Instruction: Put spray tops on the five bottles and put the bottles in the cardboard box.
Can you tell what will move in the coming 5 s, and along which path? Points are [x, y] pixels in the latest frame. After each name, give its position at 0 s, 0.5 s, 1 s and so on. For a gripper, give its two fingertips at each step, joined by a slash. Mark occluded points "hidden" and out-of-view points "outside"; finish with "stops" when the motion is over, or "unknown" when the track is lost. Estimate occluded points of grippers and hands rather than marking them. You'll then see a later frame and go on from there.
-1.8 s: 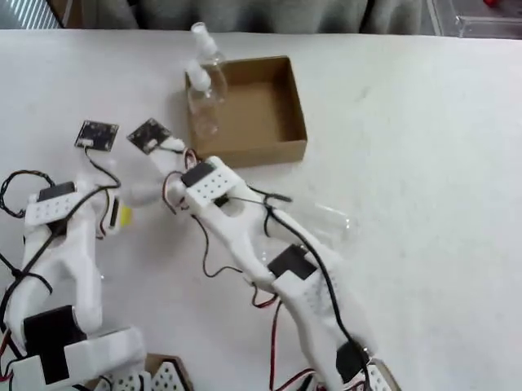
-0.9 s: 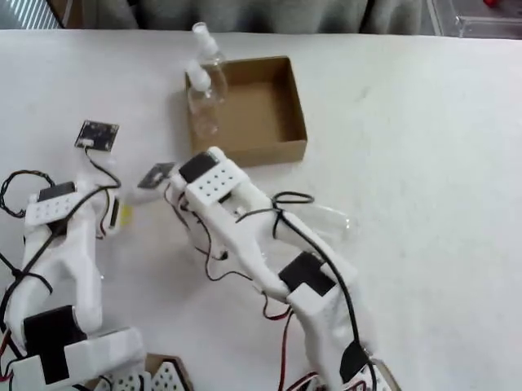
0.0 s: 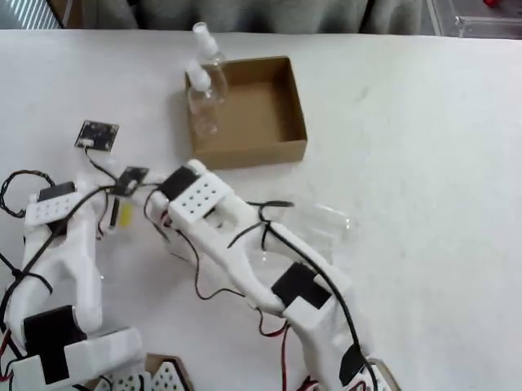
clear plastic bottle: [90, 246] [90, 246] [90, 246] [90, 246] [90, 246] [90, 246] [90, 244] [111, 228] [146, 204] [175, 199] [181, 203]
white spray top: hidden hidden hidden hidden hidden hidden hidden hidden [284, 110] [298, 65] [266, 72]
left gripper: [88, 209]/[129, 209] [88, 209]/[129, 209] [88, 209]/[129, 209] [88, 209]/[129, 209] [88, 209]/[129, 209] [88, 209]/[129, 209] [88, 207]/[128, 207] [105, 192]/[146, 193] [134, 168]/[176, 172] [170, 169]/[213, 181] [171, 173]/[215, 186]
right gripper: [206, 232]/[222, 210] [204, 235]/[217, 215] [206, 233]/[216, 218] [207, 237]/[213, 228] [209, 231]/[215, 224] [212, 222]/[218, 216] [228, 183]/[235, 177] [247, 149]/[258, 142] [268, 120]/[284, 111] [289, 50]/[318, 44] [257, 59]/[290, 53]

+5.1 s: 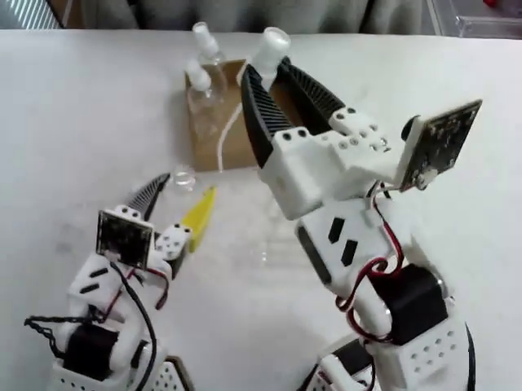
white spray top: [257, 77] [241, 88] [224, 99] [208, 111] [183, 152] [188, 165] [188, 166] [188, 166] [189, 168] [182, 164] [175, 159]
left gripper: [170, 173]/[214, 187] [171, 175]/[214, 188] [172, 177]/[215, 190] [173, 178]/[215, 192] [172, 179]/[215, 193] [173, 178]/[215, 193] [173, 179]/[215, 193] [174, 179]/[215, 194] [174, 181]/[216, 194] [168, 176]/[210, 188] [161, 170]/[204, 181]
right gripper: [248, 65]/[281, 59] [232, 79]/[263, 74] [215, 93]/[244, 88] [199, 108]/[226, 103] [169, 149]/[196, 135] [175, 140]/[208, 119] [189, 111]/[197, 108] [196, 119]/[204, 117] [226, 99]/[234, 97] [261, 105]/[270, 103] [292, 117]/[301, 113]

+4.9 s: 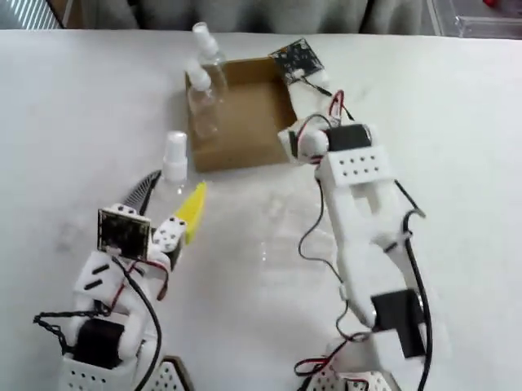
clear plastic bottle: [172, 202] [174, 197] [175, 195] [175, 195] [175, 195] [175, 195] [175, 195] [175, 195] [175, 195] [175, 195] [171, 187]
white spray top: [175, 160] [176, 156] [176, 154] [176, 154] [176, 154] [176, 154] [176, 154] [176, 154] [176, 154] [176, 154] [173, 146]
cardboard box: [246, 112] [247, 113] [246, 113] [243, 116] [243, 120] [243, 124] [242, 128] [243, 130] stops
clear bottle with spray top: [211, 65] [211, 65] [211, 65] [213, 66] [216, 67] [212, 73] [211, 78] [214, 80] stops
clear bottle with spray top: [202, 100] [202, 100] [202, 100] [200, 100] [200, 102] [199, 109] [199, 114] [200, 116] stops
left gripper: [161, 170]/[205, 182] [160, 170]/[202, 179] [160, 170]/[201, 178] [160, 170]/[201, 178] [160, 170]/[201, 178] [160, 170]/[201, 178] [160, 170]/[201, 178] [160, 170]/[201, 178] [160, 170]/[201, 178] [160, 170]/[201, 178] [158, 160]/[200, 167]
right gripper: [291, 116]/[299, 113] [294, 119]/[306, 114] [293, 127]/[308, 122] [292, 132]/[306, 127] [292, 137]/[306, 132] [292, 141]/[305, 136] [291, 145]/[305, 139] [291, 147]/[305, 141] [290, 144]/[305, 139] [288, 139]/[304, 134] [290, 117]/[308, 113]

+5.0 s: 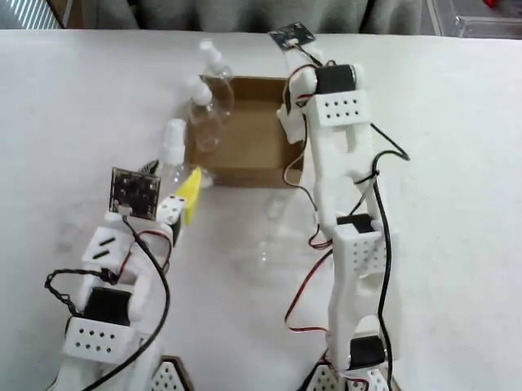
clear plastic bottle: [171, 187] [165, 182] [159, 169] [154, 156] [165, 162] [175, 169] [181, 176] [186, 166] [188, 152] [194, 144] [198, 138]
white spray top: [173, 146] [166, 140] [159, 127] [151, 115] [161, 120] [171, 125] [169, 145] [164, 150] [168, 128] [181, 115] [191, 105]
left gripper: [158, 160]/[200, 167] [150, 154]/[193, 160] [144, 144]/[186, 147] [138, 134]/[180, 134] [148, 139]/[192, 140] [158, 144]/[205, 146] [157, 153]/[209, 155] [152, 147]/[205, 146] [156, 127]/[205, 126] [169, 118]/[214, 116] [179, 110]/[221, 108]
right gripper: [290, 117]/[308, 113] [305, 134]/[321, 129] [279, 164]/[298, 155] [254, 195]/[275, 181] [221, 216]/[242, 198] [188, 237]/[208, 215] [181, 239]/[198, 216] [192, 235]/[209, 213] [195, 245]/[220, 223] [198, 248]/[222, 226] [200, 251]/[224, 228]

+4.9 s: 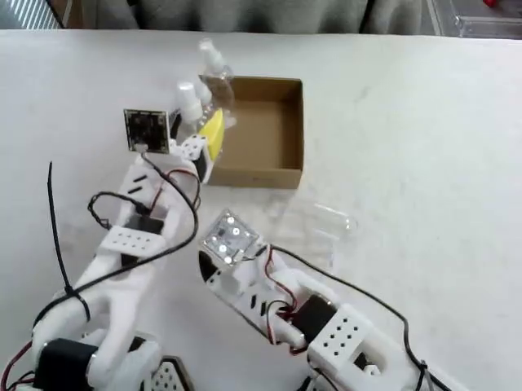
clear plastic bottle: [198, 138] [197, 136] [195, 134] [194, 132] [194, 132] [195, 132] [197, 142] [204, 145] stops
white spray top: [191, 105] [189, 103] [188, 100] [187, 99] [187, 99] [187, 99] [190, 110] [206, 110] [205, 114] stops
left gripper: [179, 110]/[221, 108] [178, 108]/[219, 107] [177, 107]/[217, 105] [175, 106]/[215, 103] [175, 106]/[215, 103] [177, 106]/[217, 103] [180, 118]/[218, 116] [185, 119]/[227, 120] [185, 120]/[229, 122] [183, 127]/[227, 129] [182, 140]/[227, 144]

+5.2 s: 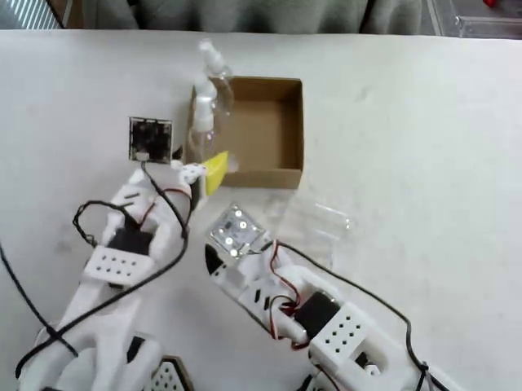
left gripper: [182, 147]/[228, 152] [161, 191]/[210, 195] [124, 213]/[174, 212] [114, 225]/[152, 222] [113, 228]/[135, 230] [114, 228]/[131, 230] [114, 229]/[127, 230] stops
right gripper: [206, 244]/[231, 222] [214, 237]/[239, 217] [234, 220]/[260, 203] [277, 190]/[302, 179] [302, 188]/[327, 178] [320, 199]/[344, 187] [338, 210]/[361, 197] [325, 242]/[340, 223] [295, 278]/[300, 253] [286, 278]/[291, 253] [286, 275]/[290, 252]

